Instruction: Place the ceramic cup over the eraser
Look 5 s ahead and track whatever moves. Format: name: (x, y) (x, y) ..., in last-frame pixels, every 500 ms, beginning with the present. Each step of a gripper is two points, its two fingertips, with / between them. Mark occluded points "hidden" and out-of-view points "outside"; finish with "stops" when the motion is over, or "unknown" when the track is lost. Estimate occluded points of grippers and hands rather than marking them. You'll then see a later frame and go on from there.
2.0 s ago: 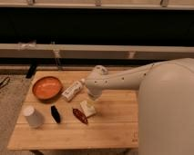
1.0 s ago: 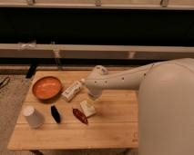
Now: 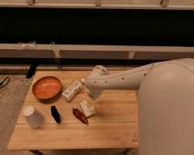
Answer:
robot's right gripper: (88, 107)/(97, 91) (88, 107)/(97, 91) (85, 105)/(94, 89) (74, 104)/(82, 84) (58, 113)/(63, 91) (49, 117)/(52, 94) (43, 120)/(45, 98) (35, 126)/(34, 103) (31, 124)/(29, 102) (31, 124)/(28, 103) (31, 124)/(29, 109)

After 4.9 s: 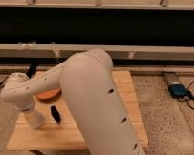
white ceramic cup: (33, 117) (33, 118) (33, 112) (39, 102) (46, 97) (53, 98) (54, 105) (51, 111) (52, 112) (52, 112) (55, 112)
robot's right gripper: (31, 125)/(28, 107) (30, 119)/(29, 114) (30, 112)/(30, 108) (36, 102)/(35, 97) (44, 95)/(44, 91) (51, 97)/(51, 92) (52, 103)/(52, 99) (49, 109)/(49, 105) (49, 110)/(49, 106) (50, 116)/(48, 101) (52, 120)/(51, 99)

